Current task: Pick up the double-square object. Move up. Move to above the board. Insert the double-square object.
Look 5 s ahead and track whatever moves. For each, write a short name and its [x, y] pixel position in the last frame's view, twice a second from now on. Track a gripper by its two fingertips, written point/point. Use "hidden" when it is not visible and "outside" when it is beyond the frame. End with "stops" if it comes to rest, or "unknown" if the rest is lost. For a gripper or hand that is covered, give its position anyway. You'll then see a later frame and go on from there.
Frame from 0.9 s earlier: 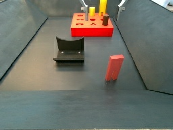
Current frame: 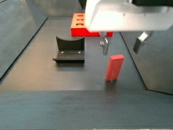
red double-square peg: [115, 68] [115, 68] [116, 68] [119, 69] [121, 67] [124, 58] [123, 45] [126, 26] [124, 6] [115, 0] hidden
gripper: [106, 53]/[133, 52] [107, 58]/[132, 57] [113, 64]/[124, 63] [115, 65]/[126, 64] [116, 65]/[128, 64] [119, 54]/[131, 53] [118, 40]/[131, 40] [120, 19]/[135, 19] outside outside outside

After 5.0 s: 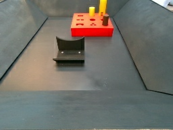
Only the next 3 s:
red double-square peg: hidden hidden hidden hidden [86, 0] [81, 4] [80, 10]
gripper: outside outside outside outside outside outside [77, 6]/[84, 6]

